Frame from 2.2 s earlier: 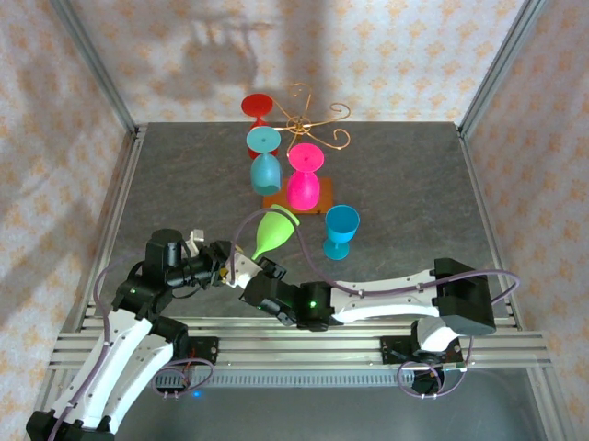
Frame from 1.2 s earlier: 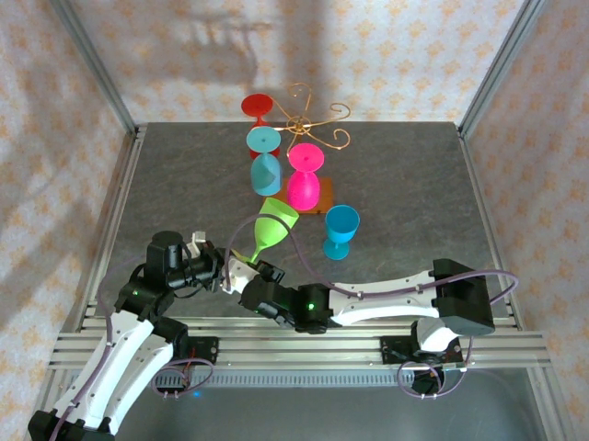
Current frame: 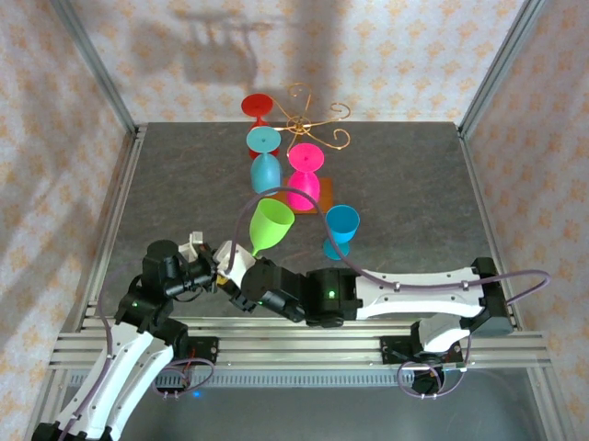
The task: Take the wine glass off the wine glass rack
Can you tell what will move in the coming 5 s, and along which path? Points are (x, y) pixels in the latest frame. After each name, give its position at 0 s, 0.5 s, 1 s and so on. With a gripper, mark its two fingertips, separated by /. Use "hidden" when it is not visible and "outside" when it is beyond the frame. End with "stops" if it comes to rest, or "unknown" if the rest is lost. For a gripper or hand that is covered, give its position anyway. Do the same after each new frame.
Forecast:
green plastic wine glass: (267, 233) (264, 240) (262, 244) (262, 244) (262, 244) (264, 243) (285, 250) (322, 270) (341, 272) stops
robot's left gripper: (241, 257)/(241, 257) (241, 261)/(241, 261) (242, 260)/(242, 260) (242, 261)/(242, 261) (242, 261)/(242, 261) (242, 263)/(243, 259) (228, 265)/(232, 259) (226, 257)/(232, 253) stops
robot's right gripper: (222, 274)/(229, 265) (236, 250)/(250, 237) (257, 228)/(277, 218) (252, 237)/(268, 227) (253, 240)/(259, 237) (257, 239)/(257, 239) (278, 247)/(278, 247) (312, 269)/(313, 269) (331, 267)/(332, 267) stops

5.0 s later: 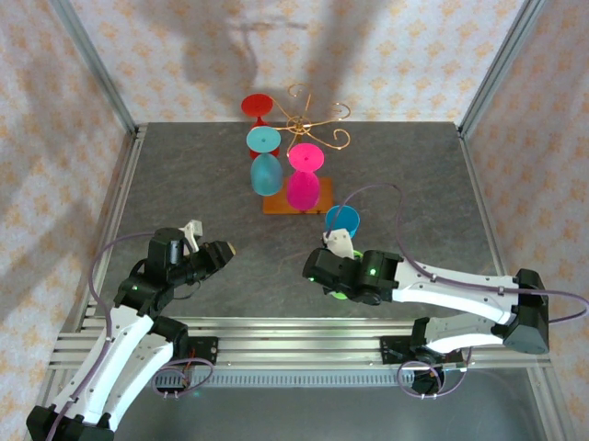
robot's left gripper: (228, 255)/(233, 250) (228, 255)/(233, 250) (226, 253)/(232, 249) (224, 222)/(231, 218) (223, 190)/(231, 184) stops
robot's right gripper: (333, 268)/(336, 268) (326, 265)/(336, 263) (327, 251)/(339, 248) (359, 187)/(374, 190) (318, 168)/(334, 174) (309, 160)/(321, 167) (307, 160)/(314, 165) (310, 159)/(315, 162) (310, 159)/(313, 161) (308, 159)/(308, 159) (306, 157)/(306, 157)

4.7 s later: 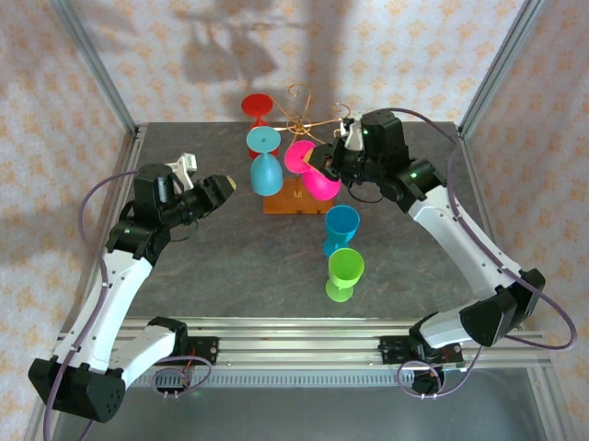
pink plastic wine glass: (312, 170) (308, 165) (307, 165) (306, 164) (305, 165) (302, 166) (300, 168) (298, 166) (298, 164) (300, 159) (307, 154)
robot's right gripper: (307, 160)/(307, 160) (305, 153)/(305, 153) (303, 150)/(303, 150) (302, 151)/(302, 151) (301, 152)/(301, 152) (300, 152)/(300, 152) (298, 154)/(298, 154) (296, 152)/(296, 152) (293, 151)/(293, 151) (294, 144)/(294, 144) (301, 138)/(301, 138)

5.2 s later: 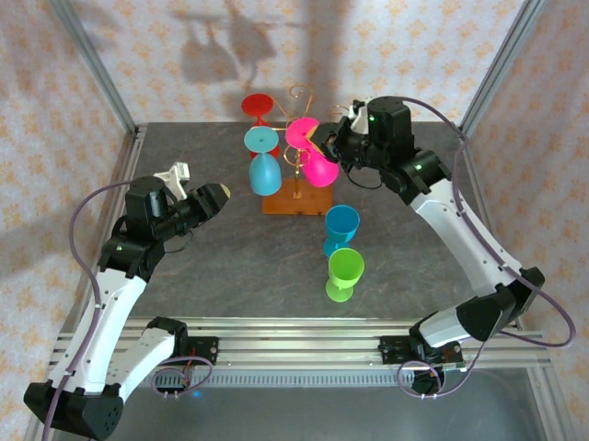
pink plastic wine glass: (312, 152) (320, 161) (329, 175) (320, 209) (277, 236) (260, 251) (263, 246) (263, 241) (260, 238) stops
robot's left gripper: (220, 197)/(228, 191) (218, 200)/(226, 193) (212, 206)/(220, 200) (202, 221)/(211, 215) (191, 254)/(201, 247) (198, 270)/(210, 262) (211, 276)/(222, 264) (217, 273)/(227, 259) (224, 271)/(231, 257) (227, 268)/(233, 256) (229, 263)/(232, 256)
robot's right gripper: (308, 137)/(308, 137) (317, 145)/(317, 145) (327, 165)/(327, 165) (315, 206)/(315, 206) (268, 244)/(268, 244) (249, 272)/(249, 272) (244, 275)/(244, 275) (245, 273)/(245, 272) (243, 272)/(243, 272) (241, 269)/(241, 269) (236, 267)/(236, 267)

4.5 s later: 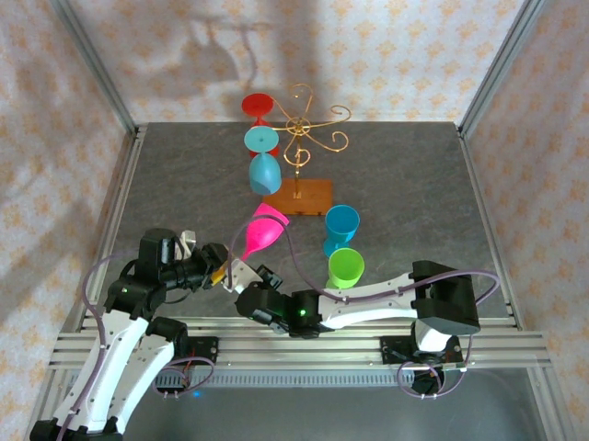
pink plastic wine glass: (259, 236) (259, 235) (259, 235) (259, 234) (258, 234) (258, 233) (258, 230) (258, 230) (260, 230) (274, 231) (288, 231)
robot's left gripper: (227, 268)/(233, 256) (229, 263)/(232, 256) (232, 260)/(232, 260) (231, 259)/(231, 259) (231, 255)/(231, 255) (235, 251)/(236, 251) (239, 248)/(239, 248) (239, 249)/(239, 249) (238, 251)/(239, 249) (233, 256)/(237, 250) (230, 258)/(234, 252)
robot's right gripper: (241, 269)/(241, 269) (236, 267)/(236, 267) (236, 270)/(239, 267) (232, 267)/(243, 257) (243, 250)/(258, 239) (271, 218)/(294, 211) (255, 215)/(275, 207) (254, 221)/(259, 218) (255, 221)/(255, 221) (266, 223)/(266, 223) (286, 224)/(286, 224)

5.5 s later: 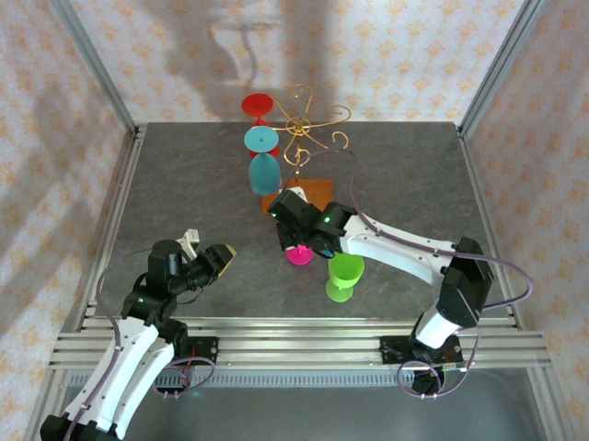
robot's left gripper: (230, 259)/(234, 252) (230, 258)/(234, 252) (230, 259)/(234, 252) (229, 254)/(234, 248) (225, 223)/(230, 217) (220, 162)/(226, 156) (223, 149)/(230, 142) (221, 151)/(228, 144) (218, 152)/(224, 145) (212, 152)/(218, 145) (211, 163)/(218, 157)
robot's right gripper: (292, 229)/(292, 229) (291, 229)/(292, 228) (287, 228)/(296, 225) (290, 217)/(301, 214) (295, 201)/(307, 198) (293, 132)/(306, 132) (272, 128)/(287, 131) (269, 130)/(283, 133) (266, 136)/(280, 138) (269, 152)/(284, 155) (254, 168)/(271, 172)

